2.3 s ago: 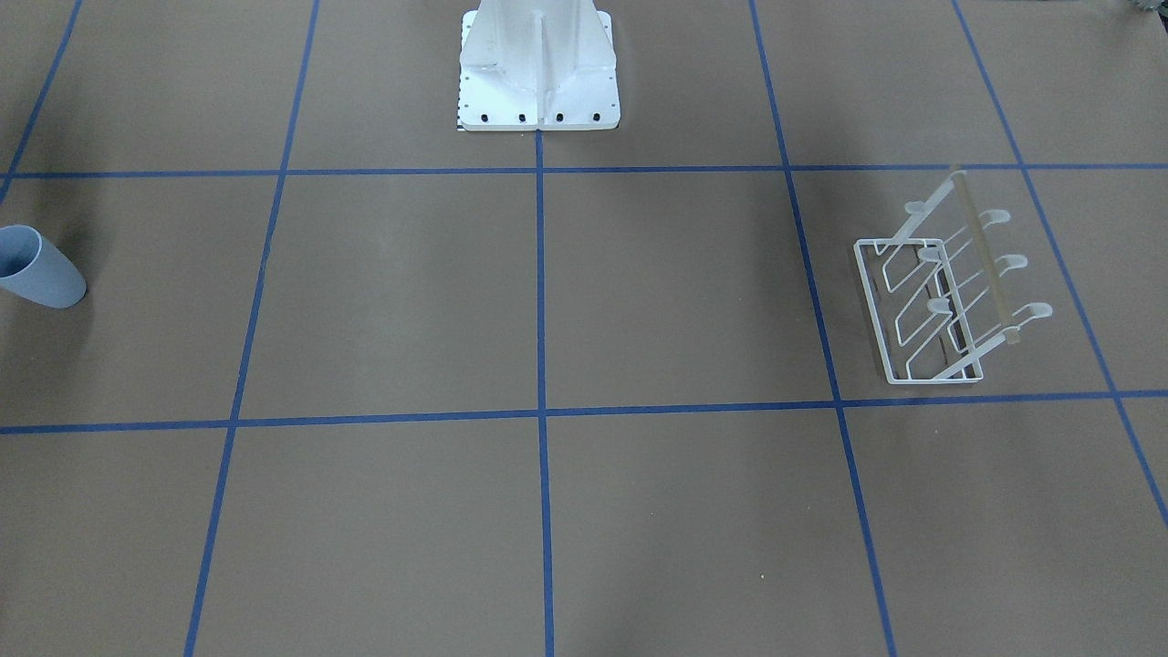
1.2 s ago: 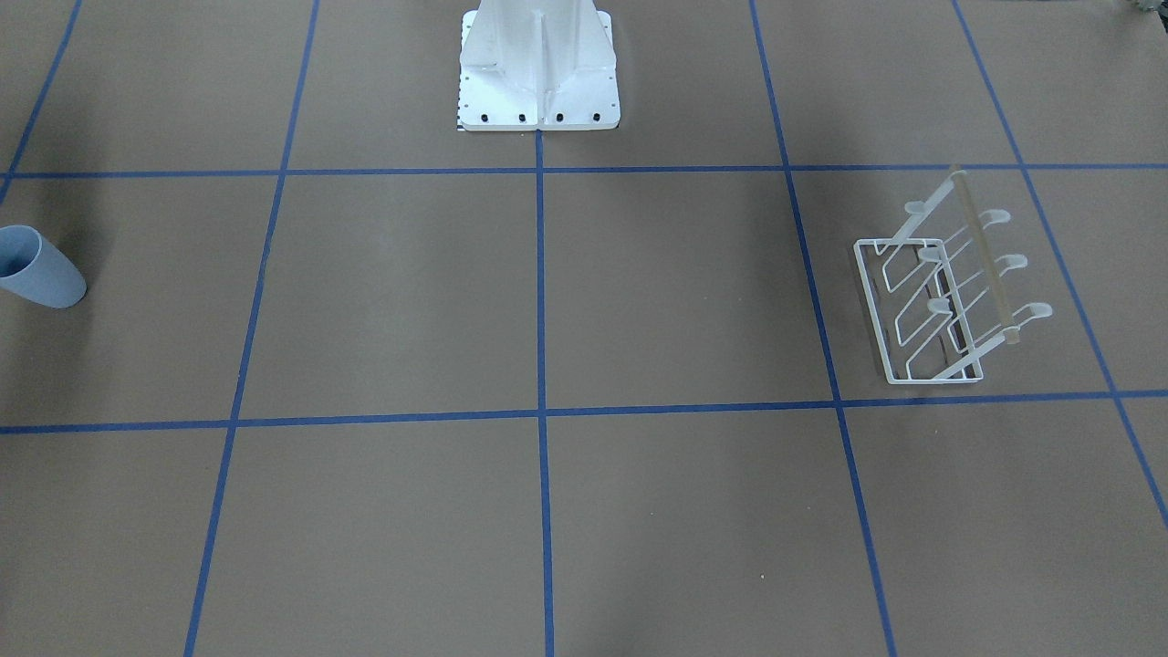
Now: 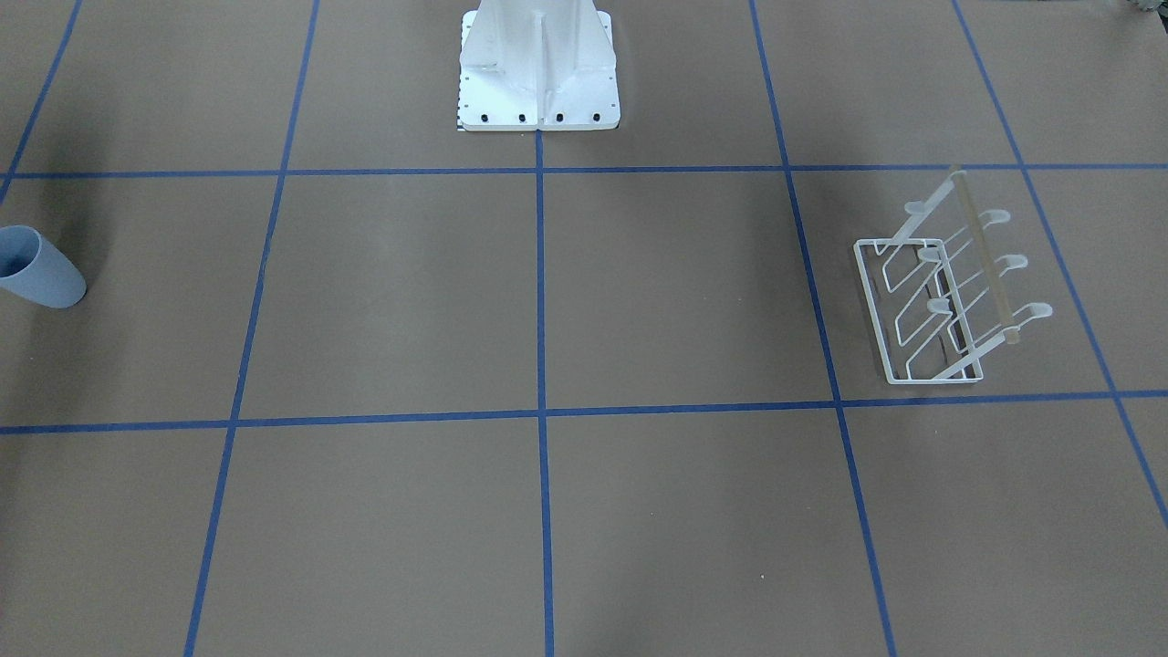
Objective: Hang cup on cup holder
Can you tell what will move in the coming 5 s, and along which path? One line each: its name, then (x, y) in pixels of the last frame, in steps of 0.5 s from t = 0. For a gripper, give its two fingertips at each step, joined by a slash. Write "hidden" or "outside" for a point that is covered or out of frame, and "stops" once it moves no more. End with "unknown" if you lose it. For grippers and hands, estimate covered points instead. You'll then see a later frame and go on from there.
light blue cup: (40, 266) (40, 266) (40, 266) (40, 266) (40, 266) (42, 263) (47, 250) (53, 238) (78, 222) (102, 207) (153, 170)
left gripper: outside outside outside (13, 248)/(2, 277) (14, 251)/(4, 276) (14, 250)/(5, 272) (11, 236)/(2, 259) (10, 223)/(1, 247) (25, 208)/(11, 234) (40, 192)/(22, 221) (91, 159)/(73, 187)
right gripper: outside outside outside outside outside outside outside outside outside (1018, 257)/(1071, 274) (919, 228)/(968, 250)

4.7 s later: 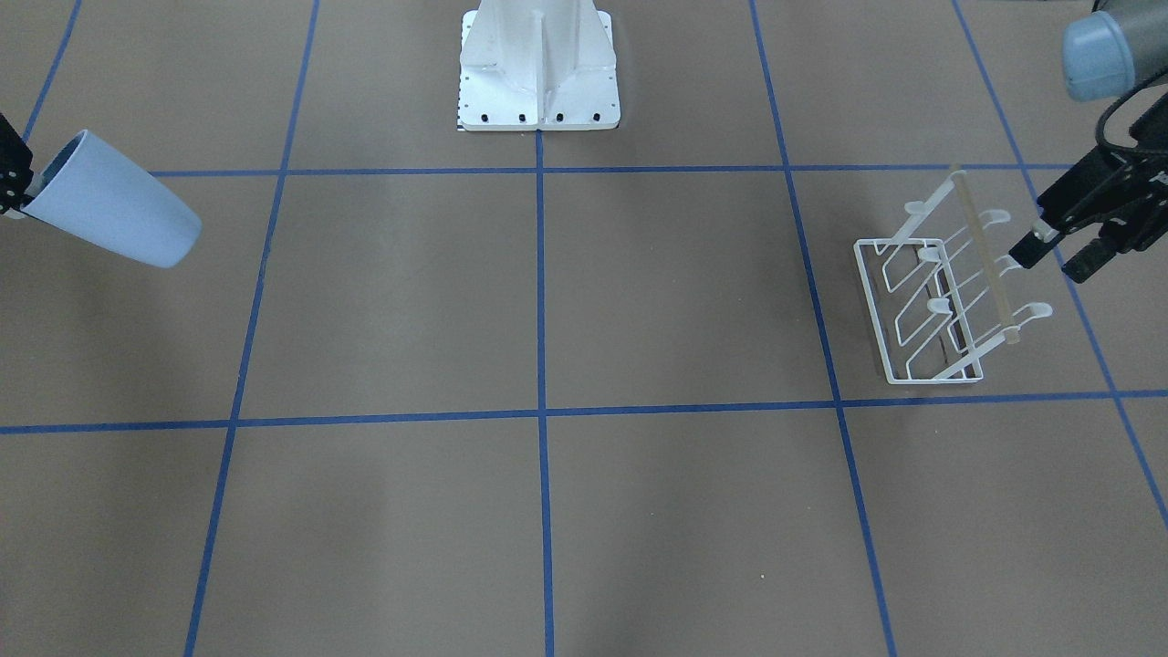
light blue cup: (111, 201) (180, 151) (249, 100) (309, 55) (342, 25) (366, 3) (371, 3) (376, 2) stops
left gripper: (46, 186)/(26, 215) (120, 141)/(104, 169) (195, 95)/(183, 123) (263, 53)/(255, 80) (311, 24)/(308, 46) (346, 3)/(346, 21) (350, 2)/(350, 19) (355, 1)/(355, 16) stops
right gripper: (1018, 257)/(1071, 274) (854, 209)/(900, 234) (690, 161)/(729, 195) (552, 109)/(584, 150) (501, 47)/(520, 88) (463, 3)/(474, 43) (454, 2)/(465, 34) (445, 1)/(457, 25) (438, 0)/(451, 17) (438, 0)/(451, 11) (438, 0)/(451, 5)

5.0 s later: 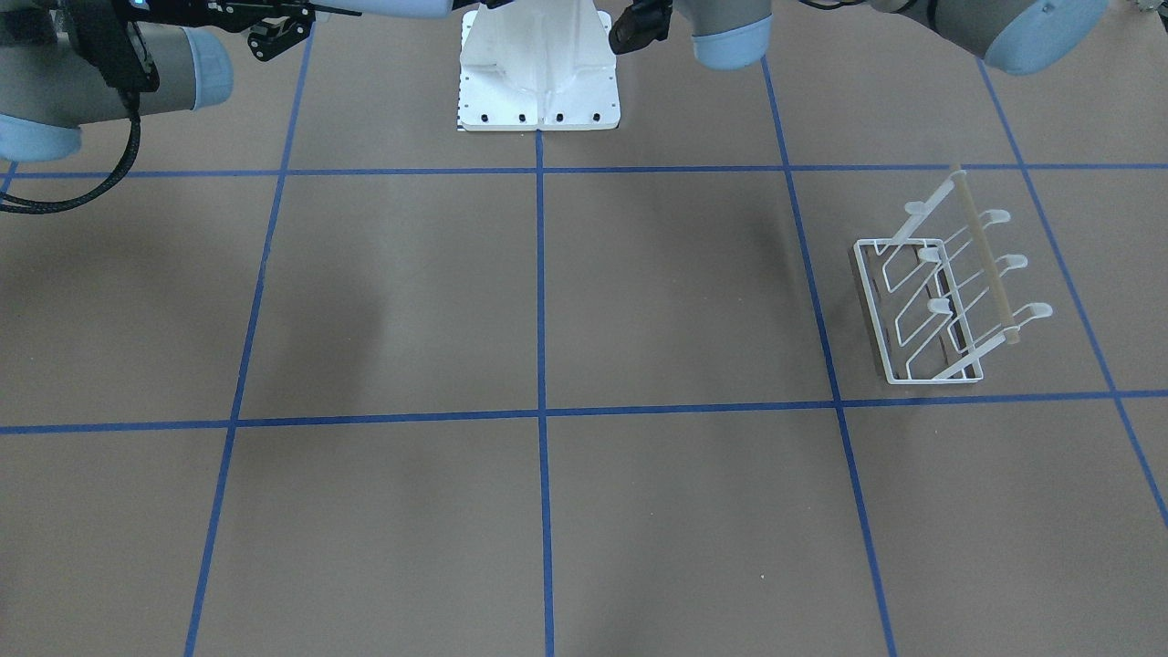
light blue cup: (383, 2) (383, 0) hidden hidden (431, 47) (507, 104) (639, 203) (758, 248) (870, 264) (919, 280) (944, 297)
left gripper: (361, 0)/(361, 13) (361, 0)/(361, 9) (334, 0)/(340, 31) (304, 0)/(317, 56) (178, 84)/(182, 162) outside outside outside outside outside outside
right gripper: (438, 0)/(451, 5) outside outside outside (465, 20)/(498, 69) (531, 75)/(574, 116) (644, 169)/(706, 198) (749, 220)/(820, 238) (849, 246)/(924, 257) (897, 268)/(972, 277) (924, 288)/(997, 297)

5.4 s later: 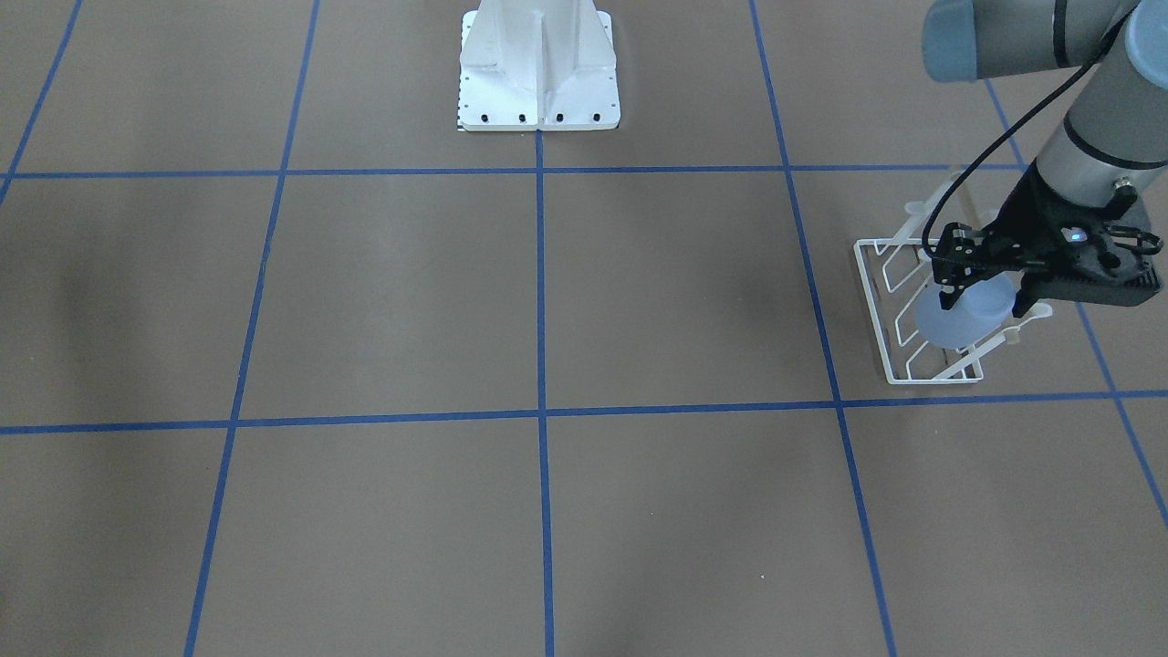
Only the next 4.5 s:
light blue cup: (964, 310) (956, 316) (949, 321) (940, 327) (926, 336) stops
right gripper: (945, 303)/(1017, 312) (939, 313)/(1009, 323) (933, 323)/(1001, 333) (929, 328)/(997, 340) (928, 321)/(1008, 336) outside outside outside outside outside

